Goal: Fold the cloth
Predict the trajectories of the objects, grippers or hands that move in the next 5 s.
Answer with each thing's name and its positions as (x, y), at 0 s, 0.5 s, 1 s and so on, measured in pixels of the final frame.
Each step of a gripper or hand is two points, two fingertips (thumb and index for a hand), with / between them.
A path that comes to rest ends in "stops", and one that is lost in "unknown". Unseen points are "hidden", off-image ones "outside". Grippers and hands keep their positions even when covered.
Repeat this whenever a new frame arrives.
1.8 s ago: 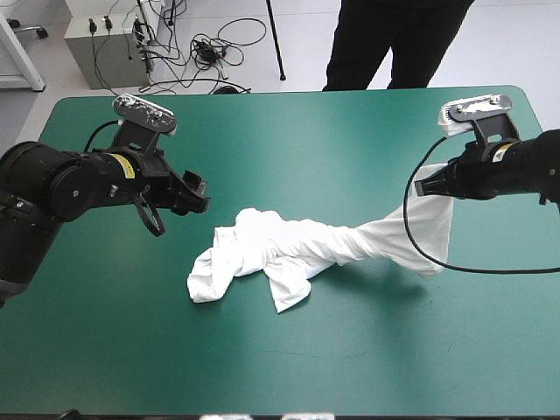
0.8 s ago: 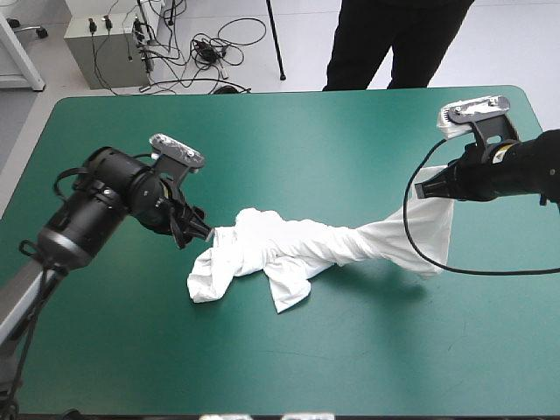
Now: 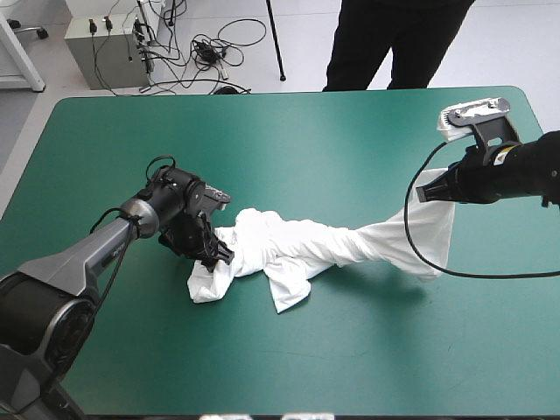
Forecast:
white cloth: (322, 243) (324, 243) (297, 192) (278, 198) (285, 270) (288, 258) (292, 243) stops
left gripper: (196, 253)/(210, 270) (205, 265)/(210, 270) (176, 155)/(177, 160) (122, 143)/(123, 151) (164, 217)/(164, 224) (177, 205)/(177, 211) (190, 189)/(190, 195) (182, 173)/(176, 195) (179, 196)/(171, 222) (183, 223)/(184, 247) (185, 234)/(191, 248)
right gripper: (441, 177)/(441, 182) (441, 177)/(441, 182) (445, 138)/(445, 144) (454, 133)/(454, 141) (426, 210)/(426, 218) (418, 193)/(418, 200) (410, 173)/(411, 178) (413, 146)/(423, 174) (430, 177)/(439, 209) (439, 203)/(447, 238) (422, 222)/(430, 254)

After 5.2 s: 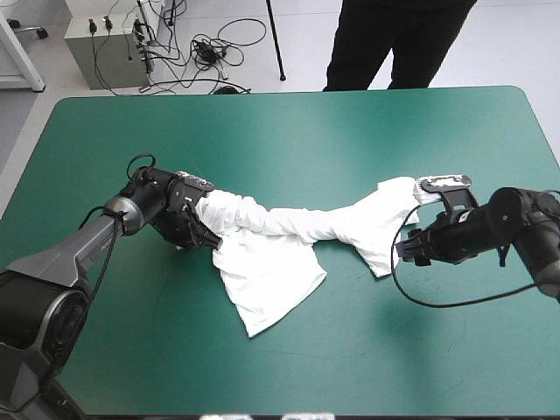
white cloth: (292, 241) (292, 241) (292, 241) (295, 229) (316, 167) (313, 163) (312, 200) (312, 237) (311, 235) stops
left gripper: (187, 238)/(191, 245) (187, 238)/(191, 245) (187, 239)/(191, 246) (179, 196)/(181, 202) (134, 115)/(135, 121) (87, 114)/(88, 121) (124, 142)/(125, 148) (161, 170)/(161, 176) (180, 174)/(180, 179) (194, 157)/(188, 177) (183, 161)/(172, 185)
right gripper: (409, 234)/(417, 264) (388, 241)/(394, 267) (385, 253)/(389, 262) (398, 212)/(400, 217) (474, 92)/(474, 99) (525, 94)/(525, 101) (470, 137)/(470, 144) (415, 180)/(416, 187) (400, 177)/(402, 182) (385, 158)/(393, 178) (419, 151)/(429, 181)

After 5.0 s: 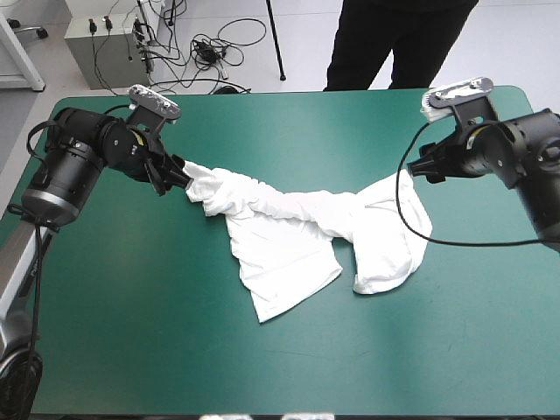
white cloth: (311, 232) (311, 232) (311, 232) (312, 232) (312, 232) (312, 231) (311, 209) (312, 147) (295, 158) (263, 230) (294, 236)
left gripper: (183, 161)/(172, 186) (200, 198)/(189, 222) (209, 203)/(208, 223) (213, 203)/(214, 209) (215, 203)/(216, 209) (215, 204)/(216, 210) (202, 176)/(202, 183) (150, 128)/(150, 134) (100, 132)/(101, 138) (65, 172)/(65, 179) (159, 193)/(158, 199)
right gripper: (421, 150)/(431, 181) (453, 190)/(462, 226) (451, 195)/(460, 230) (434, 212)/(442, 245) (413, 222)/(419, 250) (407, 235)/(411, 249) (437, 173)/(439, 179) (482, 86)/(483, 93) (494, 107)/(494, 114) (483, 187)/(483, 195) (446, 205)/(446, 211)

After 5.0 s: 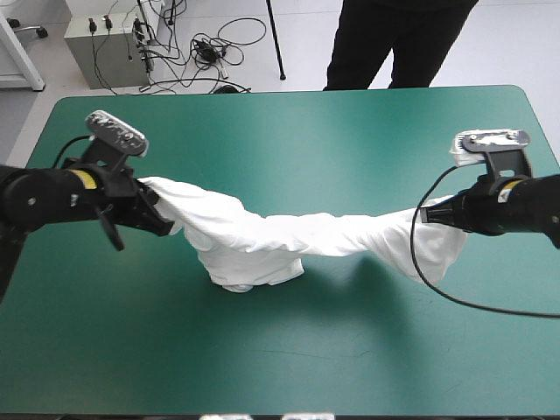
white cloth: (294, 236) (297, 221) (297, 219) (297, 218) (297, 218) (297, 218) (297, 218) (297, 218) (297, 218) (297, 218) (287, 209)
left gripper: (157, 193)/(157, 199) (213, 166)/(213, 171) (221, 165)/(219, 174) (214, 168)/(207, 187) (207, 197)/(204, 223) (220, 252)/(228, 267) (225, 264)/(230, 270) (225, 264)/(230, 270) (226, 264)/(230, 270) (226, 264)/(230, 270) (201, 224)/(203, 229)
right gripper: (446, 206)/(447, 212) (420, 192)/(422, 197) (419, 165)/(425, 183) (435, 144)/(442, 171) (458, 157)/(462, 191) (455, 214)/(458, 248) (435, 233)/(438, 263) (426, 231)/(428, 258) (415, 234)/(416, 246) (410, 234)/(410, 240) (428, 204)/(429, 210)

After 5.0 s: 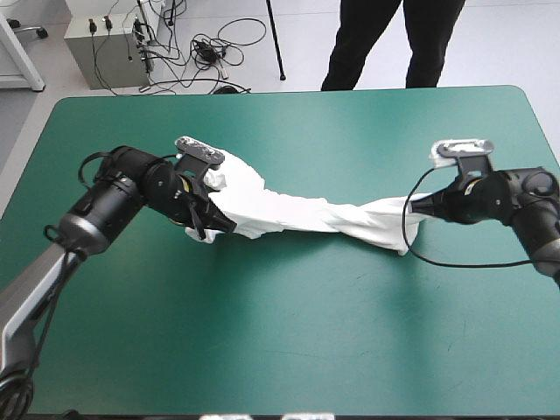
white cloth: (287, 208) (281, 166) (270, 172) (256, 208) (284, 246) (275, 233) stops
left gripper: (200, 222)/(202, 228) (125, 154)/(125, 161) (45, 120)/(46, 127) outside (202, 157)/(202, 164) (223, 132)/(223, 138) (238, 136)/(222, 159) (177, 163)/(165, 191) (175, 201)/(178, 227) (174, 236)/(193, 260) (174, 249)/(194, 263)
right gripper: (429, 203)/(430, 208) (499, 84)/(500, 90) (528, 61)/(528, 69) (550, 100)/(550, 109) (444, 161)/(444, 166) (424, 155)/(425, 160) (431, 130)/(433, 156) (464, 112)/(465, 146) (462, 128)/(465, 163) (459, 143)/(463, 179) (453, 146)/(456, 179)

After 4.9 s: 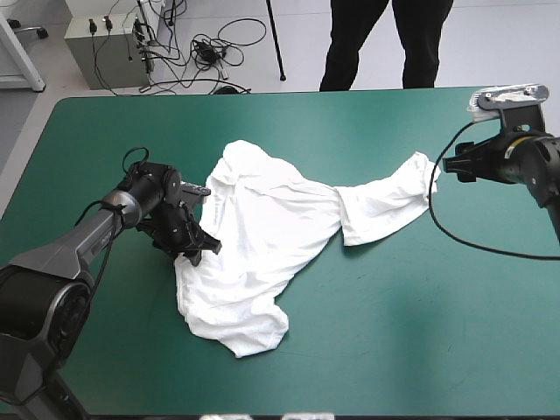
white cloth: (276, 235) (277, 235) (277, 235) (277, 235) (274, 235) (262, 162) (261, 225) (266, 265) (274, 248) (281, 228) (282, 225)
left gripper: (172, 248)/(194, 263) (187, 258)/(193, 263) (187, 258)/(193, 263) (187, 258)/(193, 263) (179, 240)/(185, 244) (107, 147)/(109, 153) (18, 182)/(19, 190) (102, 202)/(103, 210) (157, 178)/(157, 185) (197, 155)/(197, 161) (198, 160)/(198, 167)
right gripper: (457, 146)/(460, 180) (419, 141)/(423, 165) (420, 147)/(423, 168) (427, 167)/(429, 172) (417, 168)/(420, 173) (476, 88)/(478, 93) (555, 86)/(556, 94) (502, 168)/(502, 177) (469, 166)/(470, 173) (447, 155)/(449, 161) (443, 156)/(445, 162)
human hand: outside outside outside outside outside outside outside (197, 15)/(205, 18) (128, 31)/(137, 35) (39, 41)/(50, 46) outside

